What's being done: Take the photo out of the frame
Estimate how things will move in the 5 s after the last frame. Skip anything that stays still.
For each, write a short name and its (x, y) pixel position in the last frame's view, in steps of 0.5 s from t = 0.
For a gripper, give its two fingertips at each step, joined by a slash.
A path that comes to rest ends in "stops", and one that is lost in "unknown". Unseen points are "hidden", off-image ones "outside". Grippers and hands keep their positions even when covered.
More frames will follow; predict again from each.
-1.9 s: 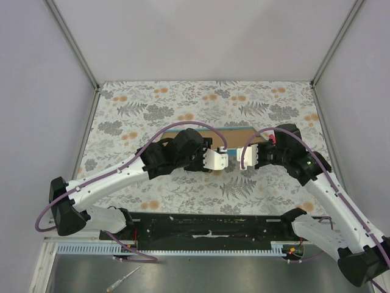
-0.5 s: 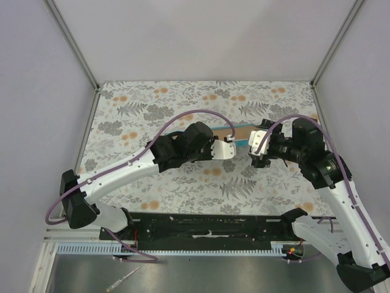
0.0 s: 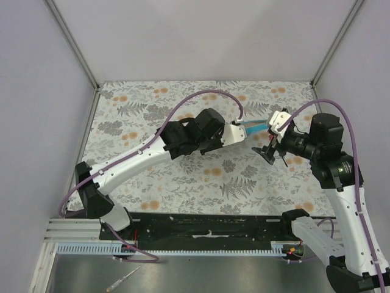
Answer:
blue picture frame: (217, 133) (224, 125) (201, 114) (194, 108) (184, 105) (172, 103) (159, 101) (167, 110) (183, 126) (191, 134) (203, 140)
autumn forest photo: hidden hidden (196, 112) (194, 108) (184, 106) (171, 104) (159, 101) (166, 110) (182, 126) (190, 134) (203, 140)
robot's left gripper: (212, 138)/(213, 143) (213, 128)/(215, 133) (196, 111)/(199, 115) (192, 104)/(196, 107) (189, 101)/(194, 103) (165, 90)/(169, 90) (148, 88)/(152, 87) (143, 96)/(147, 95) (158, 128)/(160, 126) (161, 138)/(164, 136) (173, 147)/(177, 146)
robot's right gripper: (252, 147)/(264, 123) (253, 146)/(265, 124) (253, 145)/(266, 124) (252, 145)/(264, 126) (250, 145)/(262, 126) (249, 145)/(260, 127) (249, 145)/(260, 127) (248, 146)/(259, 128) (247, 147)/(258, 129) (246, 145)/(257, 128) (245, 147)/(255, 131)

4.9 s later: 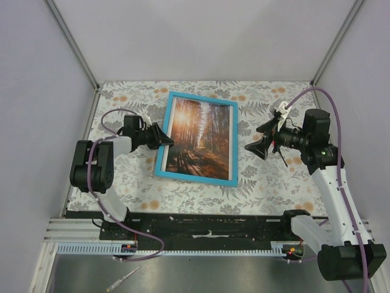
blue picture frame: (200, 138) (210, 144) (215, 146) (217, 147) (219, 148) stops
autumn forest photo: (200, 138) (210, 144) (215, 146) (217, 147) (219, 148) stops
robot's left gripper: (170, 144)/(173, 142) (179, 151)/(183, 150) (183, 154)/(188, 152) (180, 154)/(190, 150) (184, 156)/(195, 153) (177, 153)/(190, 150) (173, 146)/(187, 145) (178, 147)/(190, 147) (178, 147)/(187, 148) (180, 147)/(185, 147) (181, 147)/(185, 147)
robot's right gripper: (245, 146)/(256, 129) (245, 148)/(256, 132) (249, 140)/(264, 127) (253, 137)/(270, 127) (254, 136)/(272, 127) (255, 137)/(273, 129) (253, 136)/(269, 131) (250, 137)/(264, 133) (247, 145)/(257, 142) (248, 149)/(259, 146) (252, 149)/(255, 149)

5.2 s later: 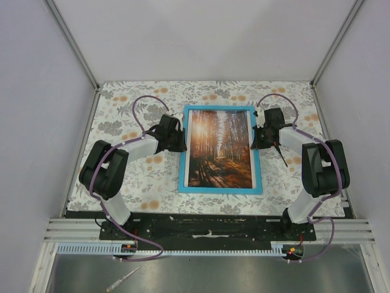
blue picture frame: (220, 149) (219, 146) (218, 144) (214, 153) (210, 164) (208, 167) stops
robot's left gripper: (182, 148)/(186, 148) (182, 148)/(185, 149) (180, 145)/(184, 146) (175, 147)/(178, 148) (172, 146)/(183, 151) (158, 129)/(174, 137) (143, 127)/(160, 137) (140, 133)/(156, 143) stops
robot's right gripper: (255, 148)/(255, 148) (254, 145)/(256, 145) (253, 143)/(255, 142) (247, 145)/(250, 144) (241, 152)/(244, 151) (231, 158)/(245, 150) (237, 146)/(252, 138) (244, 141)/(259, 133) stops

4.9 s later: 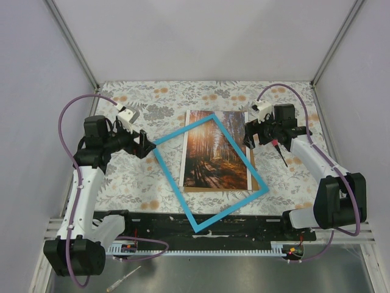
robot's left gripper: (140, 135)/(155, 145) (139, 135)/(154, 145) (138, 136)/(153, 146) (137, 136)/(152, 145) (136, 135)/(152, 144) (132, 135)/(149, 144) (129, 138)/(146, 145) (125, 139)/(142, 146) (133, 143)/(149, 151) (143, 149)/(159, 157) (145, 149)/(161, 155)
robot's right gripper: (243, 142)/(258, 134) (247, 142)/(261, 135) (249, 144)/(263, 137) (250, 144)/(263, 137) (250, 143)/(264, 135) (252, 141)/(267, 134) (253, 138)/(269, 133) (253, 139)/(269, 134) (247, 146)/(263, 140) (238, 155)/(252, 145) (239, 158)/(250, 149)

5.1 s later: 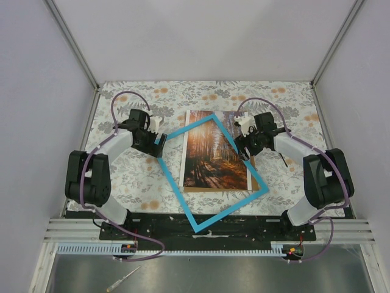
blue picture frame: (207, 169) (207, 169) (207, 169) (207, 169) (205, 167) (205, 167) (205, 167) (200, 164) (197, 161) (195, 159) (195, 159)
robot's left gripper: (145, 149)/(161, 156) (147, 148)/(163, 154) (150, 150)/(163, 155) (152, 146)/(164, 150) (153, 139)/(166, 143) (151, 132)/(165, 137) (151, 133)/(165, 138) (148, 127)/(163, 133) (146, 114)/(162, 121) (146, 131)/(163, 136) (149, 141)/(164, 145)
robot's right gripper: (239, 157)/(249, 149) (238, 159)/(245, 153) (239, 158)/(244, 154) (239, 158)/(243, 155) (238, 159)/(242, 155) (237, 159)/(242, 156) (237, 160)/(241, 156) (234, 162)/(239, 158) (230, 167)/(236, 160) stops

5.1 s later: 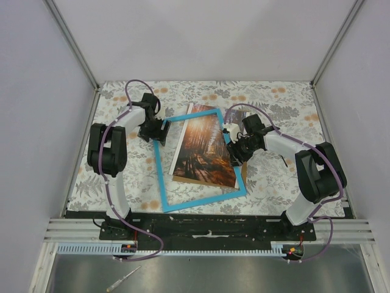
blue picture frame: (195, 159) (194, 159) (195, 159) (195, 158) (194, 158) (193, 159) (193, 159) (192, 160) (190, 157) (182, 152) (169, 148)
robot's left gripper: (149, 142)/(164, 145) (151, 143)/(161, 145) (153, 143)/(161, 144) (153, 140)/(161, 141) (152, 140)/(161, 141) (148, 139)/(161, 141) (146, 143)/(158, 145) (148, 145)/(155, 146) (149, 140)/(155, 141) (142, 130)/(148, 130) (128, 126)/(135, 127)
robot's right gripper: (230, 166)/(236, 160) (231, 165)/(235, 161) (230, 164)/(236, 160) (231, 162)/(235, 159) (230, 161)/(233, 159) (229, 161)/(233, 158) (229, 160)/(233, 158) (228, 161)/(232, 158) (228, 163)/(231, 160) (220, 155)/(224, 152) (205, 155)/(208, 152)

